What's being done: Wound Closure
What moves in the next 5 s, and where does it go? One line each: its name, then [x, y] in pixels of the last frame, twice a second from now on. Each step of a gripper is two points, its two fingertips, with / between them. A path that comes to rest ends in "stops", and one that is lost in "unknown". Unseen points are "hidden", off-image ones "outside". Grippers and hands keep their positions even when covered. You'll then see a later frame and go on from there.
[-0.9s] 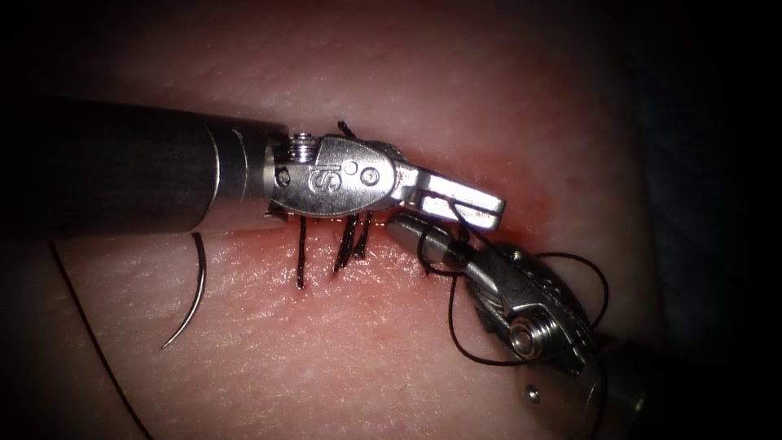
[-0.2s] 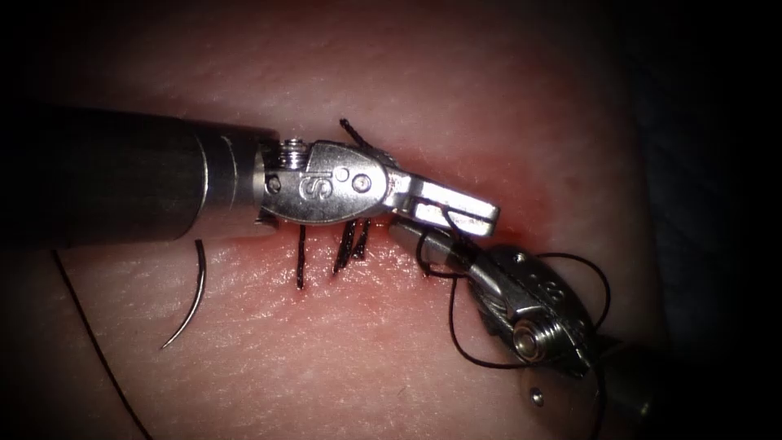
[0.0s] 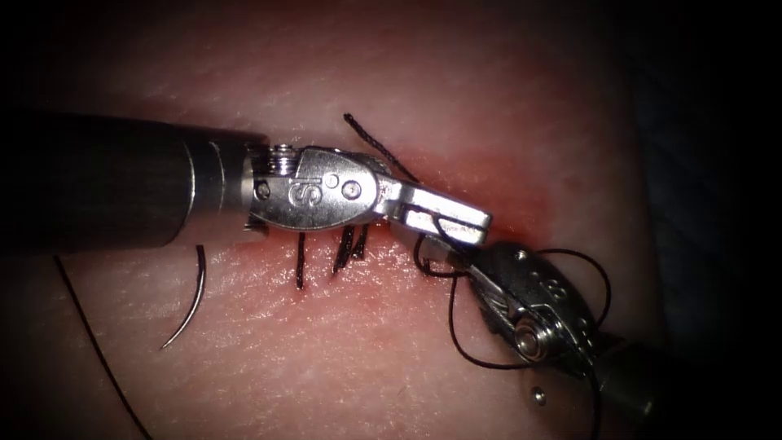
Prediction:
black suture thread: [486, 318] [464, 324] [455, 324] [447, 321] [440, 318] [440, 316] [440, 313] [450, 303] [436, 289] [405, 254] [378, 215]
left gripper: [490, 220]/[483, 240] [458, 258]/[450, 277] [448, 266]/[440, 287] [444, 276]/[435, 297] [439, 286]/[430, 307] [439, 287]/[430, 308] [439, 286]/[430, 307] [448, 227]/[442, 248] [448, 121]/[443, 141] [463, 19]/[458, 24] outside
right gripper: [392, 225]/[402, 215] [391, 240]/[408, 208] [391, 240]/[425, 191] [387, 210]/[424, 161] [384, 180]/[423, 131] [367, 167]/[405, 122] [385, 140]/[401, 122] [405, 134]/[416, 122] [426, 153]/[437, 142] [438, 187]/[449, 177] [456, 222]/[464, 211]

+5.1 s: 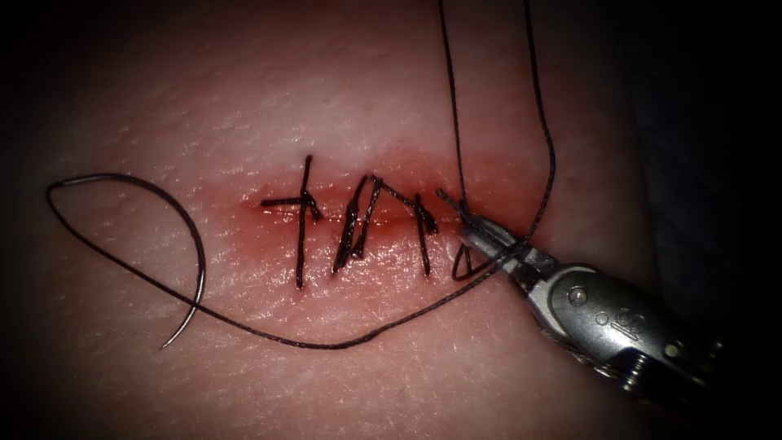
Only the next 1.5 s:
black suture thread: [373, 208] [348, 178] [347, 175] [346, 172]
right gripper: [461, 229]/[468, 218] [462, 260]/[472, 251] [455, 281]/[462, 269] [448, 301]/[452, 287]

